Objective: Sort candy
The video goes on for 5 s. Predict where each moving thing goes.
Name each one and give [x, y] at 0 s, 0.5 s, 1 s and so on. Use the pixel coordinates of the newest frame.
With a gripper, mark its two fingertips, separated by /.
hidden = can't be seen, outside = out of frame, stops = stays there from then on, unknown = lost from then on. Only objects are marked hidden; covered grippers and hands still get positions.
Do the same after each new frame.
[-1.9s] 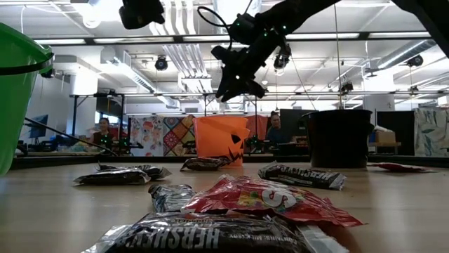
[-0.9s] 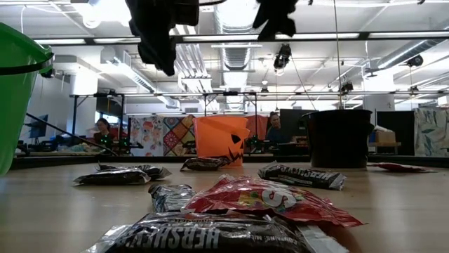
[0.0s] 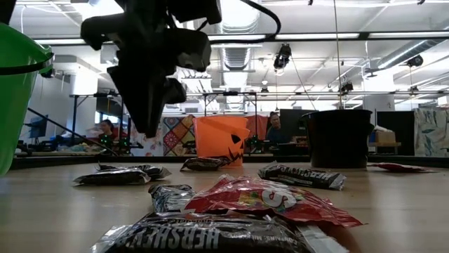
brown Hershey's bar: [133, 172] [133, 172] [133, 172] [135, 167] hidden hidden hidden [13, 24] hidden hidden hidden
robot's left gripper: [148, 134]/[142, 131] [155, 150]/[147, 147] [151, 175]/[143, 174] [150, 178]/[147, 178] [152, 163]/[150, 162] [172, 54]/[170, 51] outside outside outside [2, 46]/outside outside
robot's right gripper: outside outside outside outside outside outside outside outside outside outside/[324, 3] [349, 27]/[371, 39]

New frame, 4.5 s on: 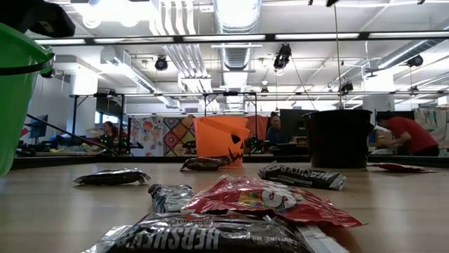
red Skittles packet: [398, 168] [398, 168] [398, 168] [399, 168] [383, 152] [347, 118] [309, 85] [236, 72] [223, 94] [222, 112] hidden
robot's left gripper: [4, 44]/outside outside outside outside outside outside outside outside outside outside outside
robot's right gripper: outside/[328, 5] [352, 33]/[374, 43] [381, 113]/[402, 113] [383, 160]/[402, 155] [384, 175]/[397, 171] [390, 171]/[390, 171] [304, 69]/[304, 69] [229, 55]/[229, 55] [221, 92]/[221, 92] [220, 90]/[226, 95] [231, 62]/[240, 73]

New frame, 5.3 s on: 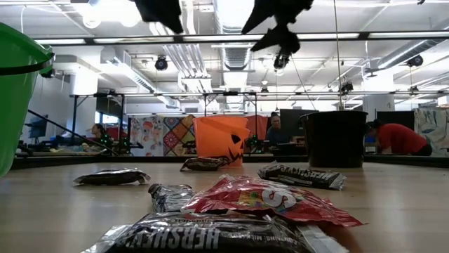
brown Hershey's bar: [112, 177] [112, 177] [112, 177] [112, 177] [113, 176] [175, 117] [199, 51] hidden hidden hidden hidden
robot's left gripper: [179, 30]/[177, 16] [164, 103]/[159, 93] [146, 161]/[137, 158] [145, 184]/[136, 187] [143, 185]/[142, 185] [196, 122]/[196, 122] [219, 49]/[219, 49] outside [19, 12]/[19, 12] outside [2, 20]/outside
robot's right gripper: [244, 35]/[252, 50] [250, 19]/[260, 36] [247, 21]/[258, 39] [247, 23]/[258, 40] [247, 23]/[258, 40] [247, 23]/[258, 40] outside/[270, 18] outside/[270, 15] [256, 4]/[266, 23] [256, 3]/[266, 23] [239, 35]/[243, 47]

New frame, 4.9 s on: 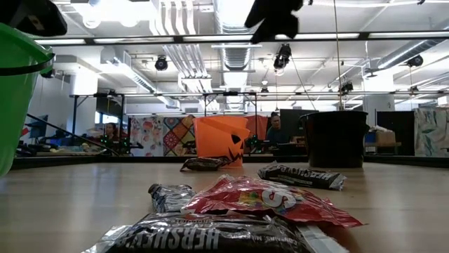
small brown candy bar: [201, 164] [201, 164] [201, 164] [199, 165] [198, 138] [252, 82] hidden hidden hidden hidden hidden
robot's right gripper: [249, 27]/[253, 41] [210, 102]/[214, 103] [206, 149]/[210, 145] [204, 163]/[209, 160] [203, 143]/[203, 143] [246, 64]/[246, 65] [331, 79]/[331, 79] [332, 91]/[335, 91] [320, 71]/[328, 75] [378, 23]/[387, 36] outside

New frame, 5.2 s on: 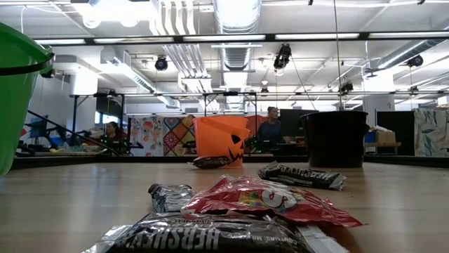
red Skittles packet: hidden hidden hidden [371, 84] [258, 57] [234, 77] [222, 95] hidden hidden hidden hidden
robot's left gripper: outside outside outside outside outside outside outside outside [197, 24]/[198, 17] [210, 89]/[212, 85] [198, 124]/[201, 123]
robot's right gripper: outside outside outside [383, 38]/[383, 38] [252, 51]/[252, 51] [235, 73]/[235, 73] [221, 91]/[221, 91] [221, 92]/[228, 96] [239, 50]/[247, 58] [254, 12]/[260, 24] [254, 20]/[260, 31]

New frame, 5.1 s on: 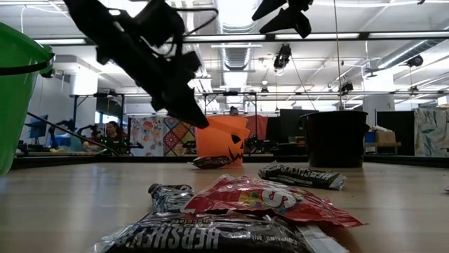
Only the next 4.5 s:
small brown candy bar: [211, 162] [211, 162] [210, 162] [209, 146] [208, 74] [207, 2] hidden hidden hidden hidden
robot's left gripper: [203, 127]/[206, 127] [208, 152]/[212, 153] [205, 150]/[212, 152] [205, 164]/[209, 166] [217, 123]/[219, 122] outside outside outside outside [180, 25]/[181, 5]
robot's right gripper: [254, 20]/[260, 31] [256, 24]/[263, 34] [257, 25]/[263, 35] [257, 25]/[263, 35] [255, 13]/[260, 25] outside outside outside outside outside

